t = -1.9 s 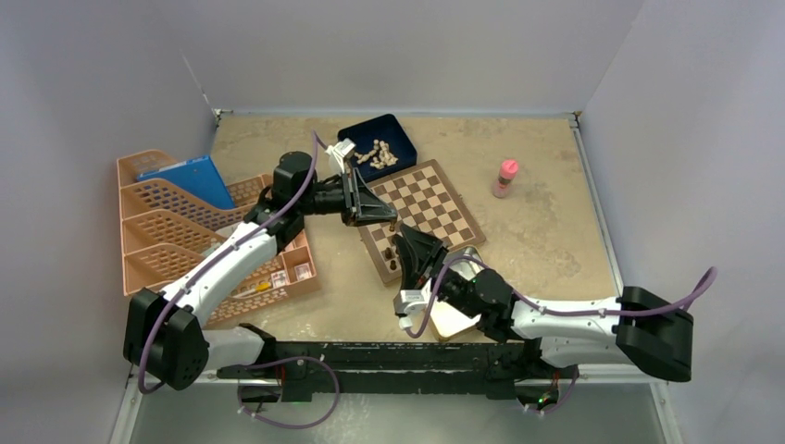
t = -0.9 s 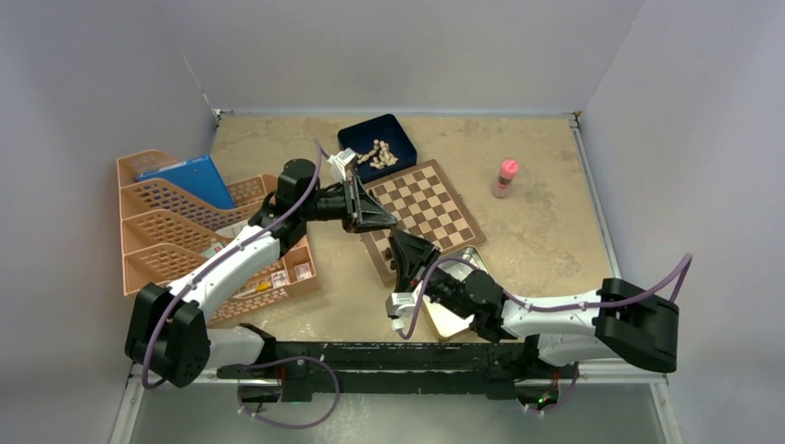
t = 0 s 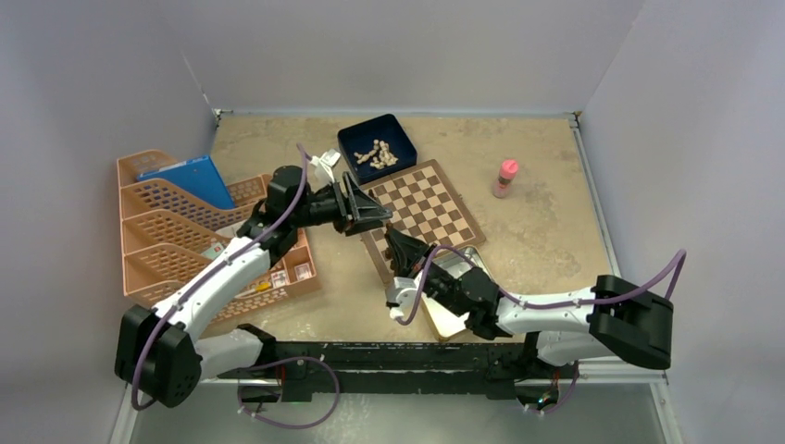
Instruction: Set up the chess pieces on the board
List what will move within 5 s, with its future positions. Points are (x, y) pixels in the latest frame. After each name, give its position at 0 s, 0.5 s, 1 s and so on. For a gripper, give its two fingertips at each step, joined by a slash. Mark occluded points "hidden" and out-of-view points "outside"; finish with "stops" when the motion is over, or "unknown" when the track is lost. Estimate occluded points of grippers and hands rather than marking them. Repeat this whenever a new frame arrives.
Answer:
dark chess pawn: (389, 226) (380, 211) hidden hidden hidden hidden hidden hidden hidden hidden hidden
robot's left gripper: (383, 221)/(390, 213) (321, 180)/(341, 179) (292, 218)/(316, 222) (289, 223)/(314, 229) stops
robot's right gripper: (385, 232)/(385, 232) (380, 209)/(380, 209) (365, 199)/(365, 199) (379, 198)/(379, 198) (380, 202)/(380, 202) (378, 205)/(379, 205) (378, 207)/(381, 206) (377, 209)/(382, 207) (375, 209)/(382, 207) (373, 210)/(381, 207) (372, 201)/(386, 197)

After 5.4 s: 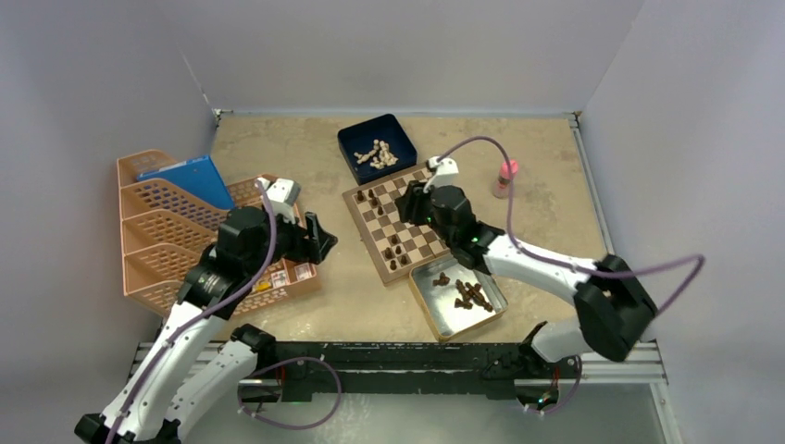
dark chess pawn: (444, 281) (444, 281) (444, 281) (444, 281) (444, 281) hidden (436, 278) (412, 248) (390, 224) (379, 225) (378, 228)
dark chess pawn: (438, 282) (438, 282) (438, 282) (438, 282) (438, 282) hidden (439, 290) (435, 300) stops
robot's left gripper: (308, 230)/(335, 238) (317, 235)/(340, 245) (314, 237)/(337, 247) (313, 237)/(336, 248) (313, 237)/(336, 248) (314, 239)/(335, 248) (339, 247)/(352, 251) (363, 248)/(369, 252) (375, 239)/(375, 245) (379, 232)/(379, 237) (380, 225)/(379, 228)
robot's right gripper: (396, 200)/(412, 198) (431, 243)/(446, 244) (442, 263)/(451, 265) (441, 274)/(450, 276) (438, 279)/(447, 280) (443, 280)/(446, 280) (444, 265)/(447, 265) (422, 232)/(425, 232) (386, 214)/(387, 214) (377, 214)/(378, 214) (374, 217)/(374, 217)

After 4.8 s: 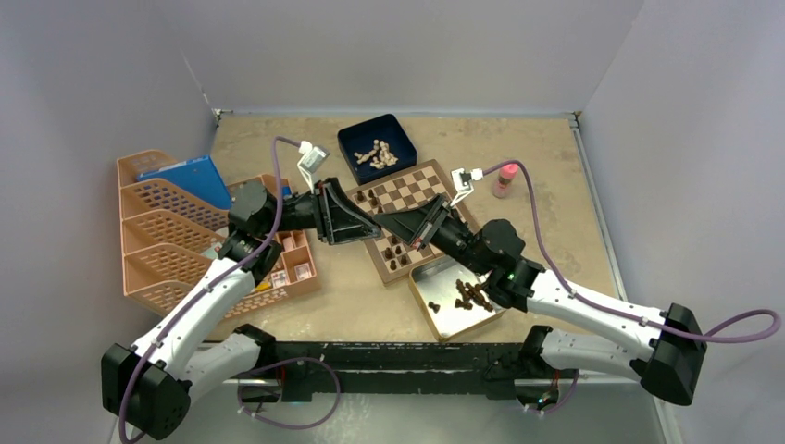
dark chess pawn: (377, 226) (379, 231) (367, 238) (363, 238) (360, 238) (357, 238) (359, 238) hidden hidden hidden hidden
robot's left gripper: (381, 223)/(380, 229) (379, 227)/(379, 230) (366, 238)/(368, 242) (359, 229)/(361, 234) (357, 233)/(359, 239) (357, 235)/(359, 241) (355, 233)/(359, 242) (344, 237)/(362, 257) (329, 235)/(354, 254) (300, 224)/(332, 244) (301, 224)/(333, 244)
robot's right gripper: (374, 216)/(375, 216) (374, 219)/(375, 218) (385, 226)/(392, 220) (369, 236)/(377, 233) (358, 230)/(366, 227) (353, 232)/(359, 230) (356, 231)/(356, 231) (383, 212)/(383, 212) stops

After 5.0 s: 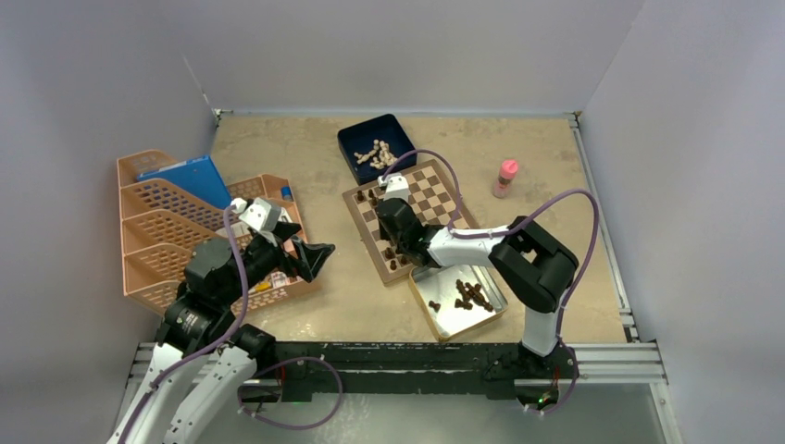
robot's right gripper: (383, 218)/(385, 218) (384, 216)/(386, 215) (382, 215)/(385, 214) (383, 219)/(389, 217) (383, 210)/(391, 209) (413, 243)/(421, 245) (447, 270)/(455, 275) (459, 271)/(469, 274) (465, 282)/(475, 285) (466, 280)/(476, 281) (460, 278)/(471, 280)

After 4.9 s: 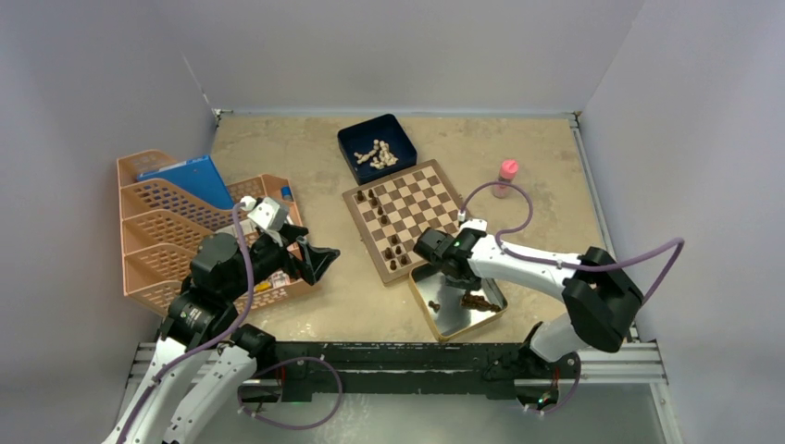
tall dark chess piece: (470, 299) (470, 299) (468, 298) (465, 296) (462, 293) (462, 291) (461, 293) hidden hidden hidden (374, 242)
tall dark chess piece: (472, 304) (472, 304) (473, 302) (473, 300) (473, 296) (473, 294) (473, 295) (463, 301) (453, 316) stops
robot's left gripper: (309, 229)/(338, 249) (309, 229)/(338, 249) (309, 229)/(338, 249) (309, 229)/(338, 249) (312, 231)/(338, 248) (315, 232)/(340, 248) (315, 232)/(340, 248) (326, 240)/(346, 253) (339, 244)/(354, 252) (355, 244)/(365, 250) (362, 231)/(372, 236)
robot's right gripper: (463, 281)/(473, 282) (464, 279)/(476, 282) (459, 284)/(468, 286) (452, 282)/(462, 284) (450, 275)/(453, 275) (445, 272)/(454, 273) (446, 282)/(454, 282) (432, 286)/(438, 285) (427, 275)/(433, 274) (422, 265)/(428, 264) (390, 239)/(396, 237)

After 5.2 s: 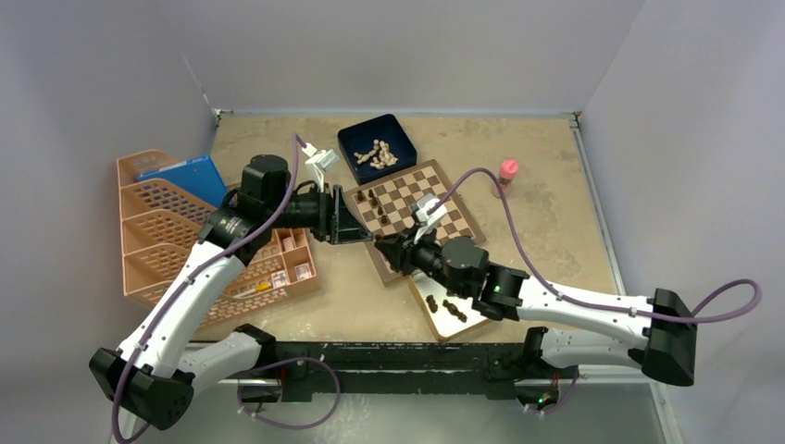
tall dark chess piece: (374, 242) (366, 243) (365, 243) (365, 243) (365, 241) (360, 231) (362, 221) (369, 218) stops
robot's left gripper: (362, 231)/(372, 235) (361, 230)/(369, 232) (362, 234)/(370, 236) (364, 238)/(370, 239) (365, 238)/(368, 239) (353, 222)/(357, 223) (355, 210)/(359, 210) (370, 214)/(374, 214) stops
robot's right gripper: (377, 242)/(382, 238) (364, 249)/(368, 245) (364, 247)/(369, 242) (364, 246)/(369, 241) (363, 245)/(371, 239) (376, 252)/(404, 232) (407, 249)/(434, 233) (415, 252)/(443, 237) (414, 252)/(442, 237) (406, 256)/(435, 241) (405, 256)/(434, 241)

